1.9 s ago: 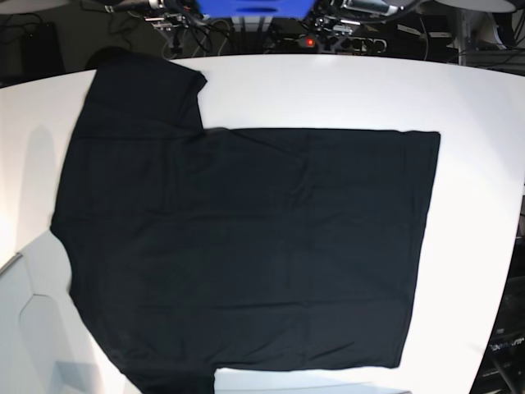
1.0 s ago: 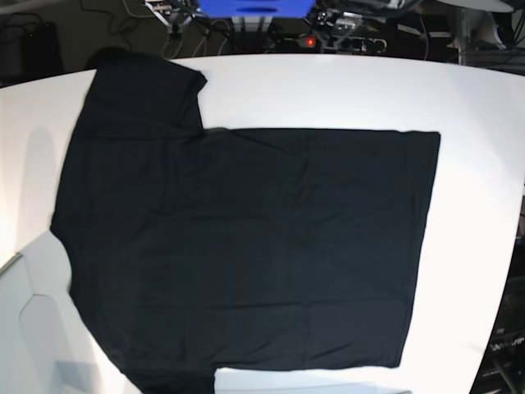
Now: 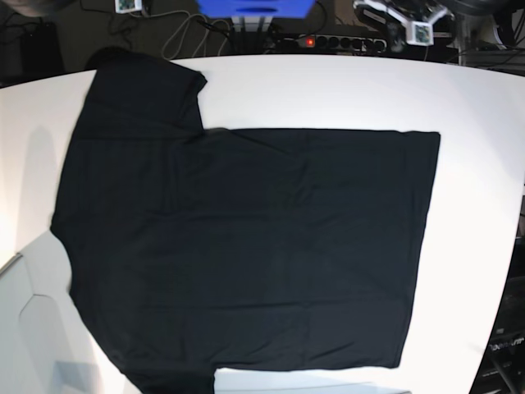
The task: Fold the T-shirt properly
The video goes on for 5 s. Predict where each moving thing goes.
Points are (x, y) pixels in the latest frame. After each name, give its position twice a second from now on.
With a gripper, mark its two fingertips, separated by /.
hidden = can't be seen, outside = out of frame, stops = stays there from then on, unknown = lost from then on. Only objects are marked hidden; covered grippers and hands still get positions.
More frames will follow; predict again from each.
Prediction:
robot's left gripper: (392, 44)/(392, 44) (456, 110)/(425, 112) (445, 134)/(421, 141) (445, 131)/(422, 139) (430, 137)/(429, 137) (431, 133)/(430, 134) (431, 133)/(430, 133) (433, 133)/(432, 133) (433, 131)/(432, 131) (443, 126)/(442, 126) (458, 156)/(457, 156)
robot's right gripper: (148, 14)/(147, 14) (151, 53)/(126, 56) (144, 65)/(119, 68) (144, 66)/(118, 69) (121, 74)/(96, 76) (115, 108)/(84, 107) (102, 109)/(73, 106) (112, 105)/(83, 105) (113, 103)/(111, 103) (86, 116)/(84, 116) (82, 168)/(80, 168)

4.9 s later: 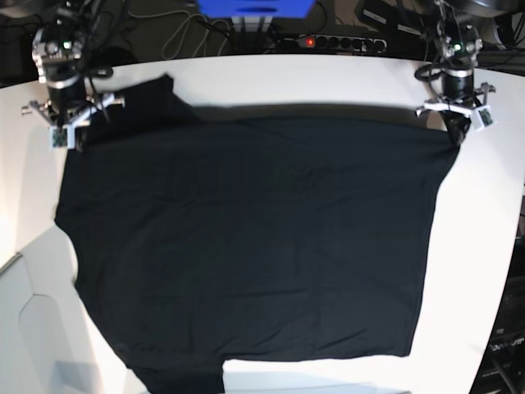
black T-shirt: (239, 232) (244, 257) (249, 277) (250, 280) (250, 281) (250, 280) (249, 280) (248, 280) (248, 279) (242, 259) (244, 292)
robot's left gripper: (454, 139)/(454, 139) (460, 199)/(459, 199) (456, 229)/(455, 230) (454, 238)/(453, 238) (452, 248)/(451, 248) (472, 244)/(442, 265) (453, 201)/(424, 221) (429, 213)/(424, 216) (427, 211)/(426, 211) (434, 197)/(433, 197) (459, 243)/(457, 244)
robot's right gripper: (83, 146)/(81, 146) (99, 230)/(97, 230) (98, 279)/(96, 279) (106, 290)/(104, 290) (108, 291)/(106, 291) (116, 291)/(91, 291) (111, 254)/(86, 256) (68, 230)/(45, 227) (75, 212)/(53, 208) (56, 206)/(53, 206) (29, 277)/(26, 277)

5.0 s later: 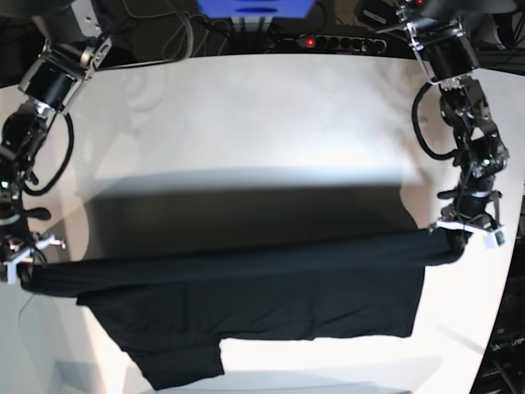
black T-shirt: (244, 292) (243, 237) (241, 182) (244, 171) (244, 169) (244, 169) (244, 169) (244, 169) (244, 169) (244, 169) (245, 165)
robot's left gripper: (459, 243)/(457, 244) (451, 173)/(449, 174) (443, 113)/(441, 113) (443, 94)/(442, 94) (457, 85)/(434, 91) (503, 167)/(479, 182) (452, 233)/(428, 246) (440, 247)/(416, 260) (429, 251)/(404, 261) (418, 254)/(416, 255) (423, 249)/(421, 249)
robot's right gripper: (29, 277)/(26, 277) (39, 189)/(35, 189) (45, 117)/(42, 118) (54, 95)/(51, 95) (66, 94)/(52, 96) (57, 198)/(32, 199) (97, 276)/(77, 273) (117, 268)/(98, 266) (113, 264)/(111, 263) (113, 265)/(111, 265) (99, 271)/(97, 271)

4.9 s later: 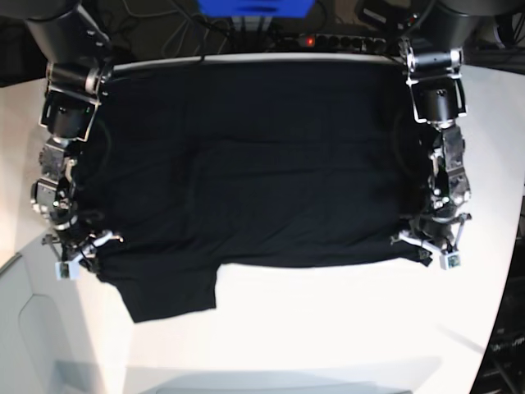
black T-shirt: (244, 168) (249, 152) (250, 141) (250, 132) (250, 124) (250, 124) (250, 124) (250, 124) (251, 124) (254, 122) (256, 120)
robot's left gripper: (424, 252)/(422, 253) (446, 221)/(445, 222) (460, 192)/(458, 193) (455, 144)/(453, 144) (451, 137)/(449, 138) (451, 140)/(449, 140) (453, 145)/(451, 145) (454, 141)/(452, 142) (452, 139)/(450, 140) (451, 144)/(449, 145) (452, 147)/(450, 148)
robot's right gripper: (101, 271)/(99, 271) (90, 249)/(88, 249) (79, 210)/(77, 210) (84, 175)/(82, 175) (91, 156)/(88, 156) (76, 167)/(59, 168) (100, 187)/(81, 190) (132, 221)/(110, 225) (136, 215)/(116, 218) (112, 221)/(111, 222) (84, 162)/(83, 163)

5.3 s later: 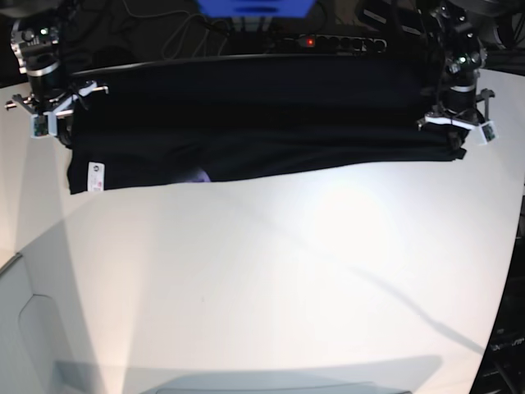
robot's left gripper: (455, 146)/(453, 147) (442, 124)/(441, 125) (458, 126)/(433, 135) (470, 140)/(447, 150) (448, 143)/(432, 149) (443, 133)/(431, 138) (449, 163)/(448, 164) (472, 215)/(470, 216) (457, 163)/(456, 163) (450, 122)/(449, 122) (458, 119)/(457, 120)
robot's right gripper: (70, 142)/(69, 142) (79, 135)/(78, 136) (87, 138)/(85, 138) (88, 138)/(87, 138) (88, 136)/(87, 137) (88, 137)/(87, 137) (87, 139)/(86, 139) (85, 143)/(84, 143) (85, 142)/(84, 142) (85, 142)/(83, 143) (71, 143)/(70, 143)

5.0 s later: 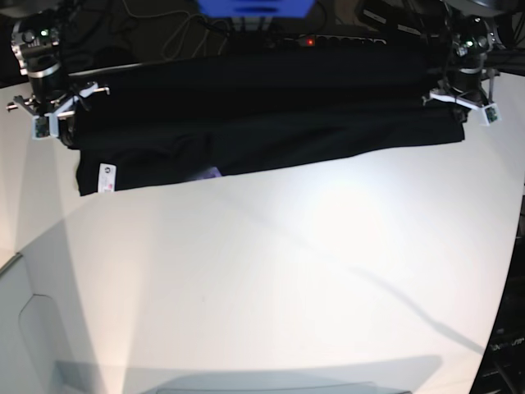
black T-shirt: (262, 112) (263, 114) (258, 121) (255, 124) (257, 121) (260, 118) (263, 116) stops
robot's left gripper: (458, 119)/(457, 120) (452, 106)/(451, 106) (432, 143)/(431, 144) (440, 144)/(439, 145) (454, 142)/(452, 143) (464, 132)/(463, 132) (463, 126)/(461, 126) (460, 118)/(459, 118) (477, 124)/(454, 133) (475, 106)/(449, 114) (471, 96)/(447, 107)
robot's right gripper: (71, 143)/(70, 143) (74, 138)/(73, 138) (75, 143)/(74, 143) (77, 129)/(76, 129) (78, 116)/(77, 116) (63, 109)/(62, 109) (85, 99)/(84, 99) (91, 92)/(74, 94) (102, 114)/(81, 116) (115, 118)/(94, 121) (125, 121)/(105, 122)

